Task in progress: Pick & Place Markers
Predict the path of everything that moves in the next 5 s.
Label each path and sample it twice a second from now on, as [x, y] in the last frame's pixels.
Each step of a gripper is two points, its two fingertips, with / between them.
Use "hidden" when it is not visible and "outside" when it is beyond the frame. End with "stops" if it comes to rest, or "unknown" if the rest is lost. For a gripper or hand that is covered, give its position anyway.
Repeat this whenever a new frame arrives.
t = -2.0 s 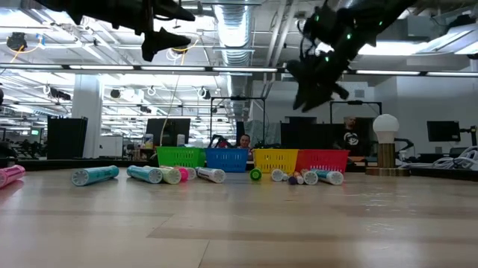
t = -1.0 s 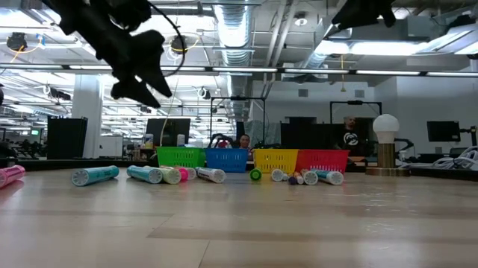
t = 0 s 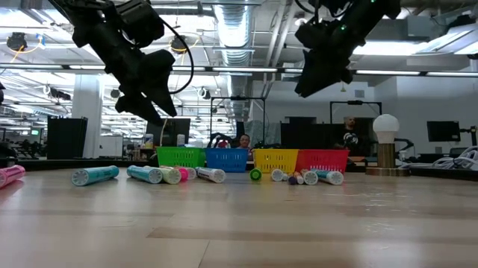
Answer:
teal marker: [96, 175] [96, 175] [96, 175] [96, 175] [96, 175] [96, 175] [96, 175] [96, 175] [85, 175] [70, 175] [64, 175]
light blue marker: [144, 174] [144, 174] [144, 174] [144, 174] [144, 174] [144, 174] [144, 174] [142, 174] [138, 174] [130, 174] [115, 174]
pale green marker: [163, 174] [163, 174] [163, 174] [163, 174] [163, 174] [163, 174] [163, 174] [164, 174] [161, 175] [155, 175] [147, 175]
robot's left gripper: [163, 126]/[173, 117] [166, 124]/[170, 116] [171, 120]/[164, 117] [166, 135]/[150, 137] [169, 150]/[155, 153] [166, 147]/[158, 149] [166, 163]/[155, 166] [168, 163]/[157, 166] [168, 163]/[158, 166] [167, 164]/[156, 167] [165, 177]/[154, 180]

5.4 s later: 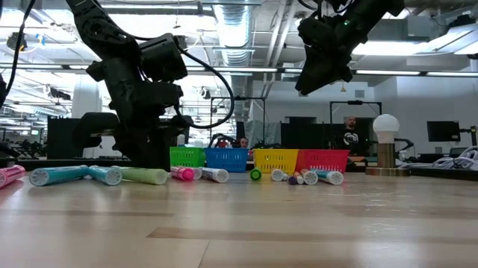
black marker: hidden [149, 167] [159, 147] [178, 109] [211, 30] [226, 7] [245, 1] stops
teal marker: [60, 175] [69, 175] [73, 175] stops
light blue marker: [105, 174] [114, 174] [120, 174] [124, 174] stops
pale green marker: [140, 175] [145, 175] [149, 175] stops
robot's left gripper: [164, 178]/[155, 180] [161, 178]/[157, 179] [172, 151]/[169, 151] [195, 102]/[195, 102] [221, 16]/[222, 13] outside outside outside outside outside outside
robot's right gripper: [297, 90]/[301, 94] [296, 90]/[301, 94] [284, 79]/[289, 84] [274, 65]/[278, 72] [263, 46]/[267, 53] [254, 20]/[256, 29] outside/[252, 9] outside/[244, 6] outside outside outside

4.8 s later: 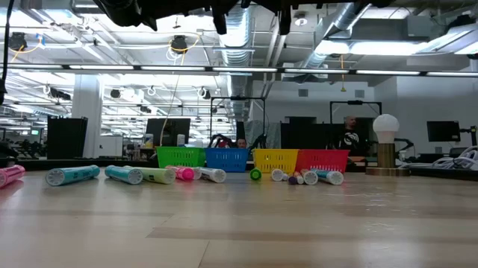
black marker: [246, 1] [246, 2] [253, 31] [283, 80] [315, 119] hidden hidden hidden hidden hidden hidden
robot's left gripper: outside outside outside [219, 4]/outside [213, 12]/outside [213, 12]/outside [213, 12]/outside [213, 13]/outside [213, 18]/[214, 2] [204, 51]/[206, 36] [176, 88]/[180, 77]
robot's right gripper: outside outside [242, 14]/[243, 17] [269, 81]/[270, 83] [305, 118]/[308, 119] [305, 136]/[310, 137] [299, 125]/[306, 127] [296, 49]/[299, 53] [296, 28]/[297, 34] [297, 29]/[298, 35] [301, 37]/[303, 43]

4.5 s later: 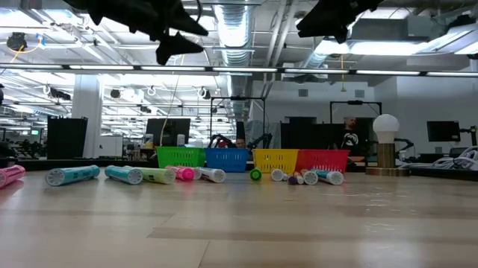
robot's left gripper: [204, 51]/[206, 36] [176, 88]/[180, 77] [176, 89]/[179, 77] [177, 83]/[176, 70] [177, 78]/[173, 65] [178, 76]/[173, 64] [176, 79]/[171, 67] [167, 95]/[162, 83] [168, 86]/[160, 73] [186, 43]/[178, 20] [183, 38]/[177, 13]
robot's right gripper: [297, 29]/[298, 35] [301, 37]/[303, 43] [303, 39]/[305, 45] [307, 36]/[309, 44] [314, 51]/[318, 60] [316, 126]/[326, 130] [322, 157]/[333, 160] [338, 146]/[348, 149] outside outside outside

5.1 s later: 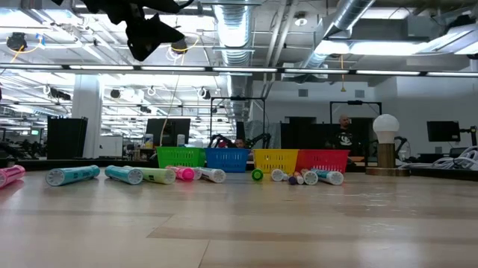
robot's left gripper: [183, 38]/[178, 13] [185, 41]/[181, 17] [185, 41]/[182, 18] [185, 41]/[182, 18] [185, 41]/[182, 18] [184, 41]/[182, 17] [184, 41]/[182, 17] [184, 41]/[182, 17] [178, 7]/outside outside [155, 19]/[147, 1]
robot's right gripper: outside outside outside outside outside outside outside outside outside [460, 154]/[448, 149] [330, 96]/[331, 94]

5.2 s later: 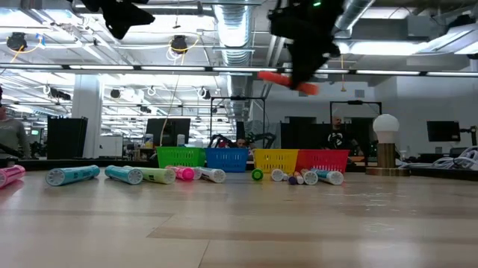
coral red marker: [288, 83] [241, 92] [267, 122] [268, 135] hidden hidden hidden hidden hidden hidden hidden
robot's left gripper: [155, 21]/[148, 4] [157, 26]/[151, 8] [160, 36]/[159, 22] [163, 44]/[164, 31] [164, 46]/[166, 35] [166, 56]/[166, 43] [172, 100]/[164, 89] [172, 124]/[157, 120] [171, 155]/[151, 161] [180, 155]/[161, 162] [178, 166]/[158, 172]
robot's right gripper: [292, 90]/[295, 91] [234, 100]/[238, 103] [265, 126]/[269, 127] [266, 128]/[272, 130] [268, 129]/[274, 130] [269, 113]/[274, 115] [295, 62]/[295, 65] [316, 14]/[314, 21] [314, 18]/[312, 25] [314, 22]/[312, 29] [317, 24]/[315, 31]

